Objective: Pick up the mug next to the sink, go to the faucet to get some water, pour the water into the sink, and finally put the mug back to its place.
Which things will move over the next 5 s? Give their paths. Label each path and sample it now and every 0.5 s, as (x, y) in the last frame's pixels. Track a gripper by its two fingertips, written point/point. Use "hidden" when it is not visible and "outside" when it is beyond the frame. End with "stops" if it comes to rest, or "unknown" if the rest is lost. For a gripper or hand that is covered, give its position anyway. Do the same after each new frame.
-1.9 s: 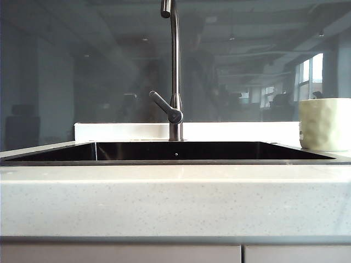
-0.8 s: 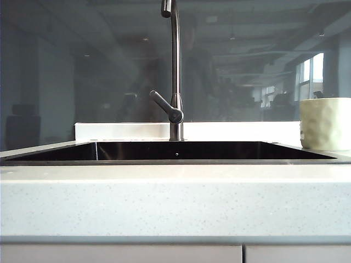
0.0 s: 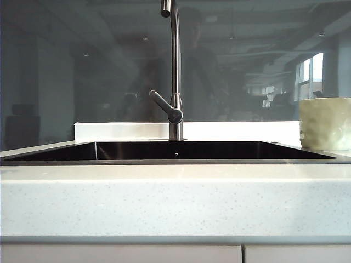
pale yellow mug: (326, 124) (326, 124) (326, 124) (326, 124) (326, 124) (326, 124) (326, 124) (326, 124) (322, 103) (280, 69) (201, 49)
robot's left gripper: outside outside outside (35, 70)/(36, 70) (36, 69)/(37, 69) (36, 69)/(37, 69) (36, 69)/(37, 69) (36, 69)/(37, 69) (38, 72)/(39, 72) (89, 100)/(90, 100) (118, 107)/(121, 105)
robot's right gripper: outside outside (350, 124)/outside (350, 117)/outside (350, 119)/outside outside outside outside outside (307, 71)/(308, 72) (225, 53)/(227, 54)

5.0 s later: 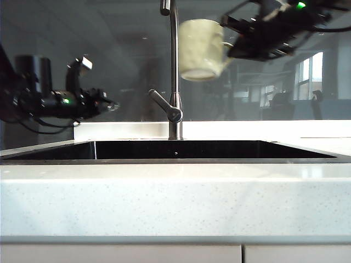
pale yellow mug: (202, 50) (179, 42) (175, 36) (173, 29) stops
robot's left gripper: (118, 105)/(119, 105) (133, 115)/(143, 106) (160, 99)/(171, 90) (164, 98)/(172, 90) (159, 99)/(164, 89) (153, 90)/(155, 82) (152, 86)/(156, 78) (151, 89)/(156, 82) (159, 87)/(164, 80) stops
robot's right gripper: (229, 54)/(230, 55) (205, 46)/(207, 46) (200, 38)/(202, 39) (202, 32)/(203, 33) stops

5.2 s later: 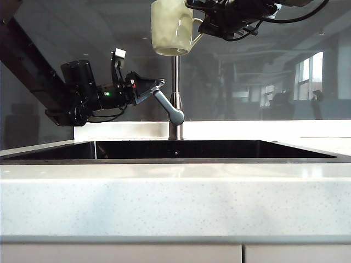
pale yellow mug: (173, 27) (173, 28) (173, 29) (173, 30) (173, 31) (174, 33) (188, 39) (216, 48) (233, 55) (237, 46) (234, 38)
robot's left gripper: (158, 87)/(163, 81) (153, 92)/(161, 87) (152, 95)/(161, 92) (151, 95)/(160, 91) (145, 96)/(158, 93) (145, 89)/(152, 84) (134, 69)/(134, 67) stops
robot's right gripper: (201, 30)/(202, 30) (201, 30)/(203, 30) (201, 30)/(202, 31) (201, 30)/(202, 31) (201, 31)/(202, 32) (202, 31)/(203, 32) (215, 35)/(217, 35) (236, 31)/(238, 31) (234, 25)/(234, 23) (228, 19)/(228, 17) (210, 9)/(210, 7)

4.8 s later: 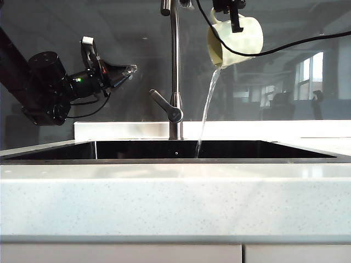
pale yellow mug: (235, 41) (233, 34) (234, 41) (256, 54) (310, 83) (326, 102) (322, 114) (324, 120) (326, 120) (329, 122) (329, 123)
robot's right gripper: (217, 10)/(216, 8) (212, 2)/outside (227, 5)/(228, 3) (275, 41)/(277, 41) outside outside outside outside outside outside outside

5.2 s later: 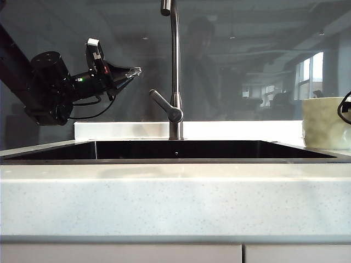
robot's left gripper: (140, 70)/(140, 69) (140, 71)/(140, 71) (137, 46)/(136, 46) outside outside outside outside outside outside outside outside

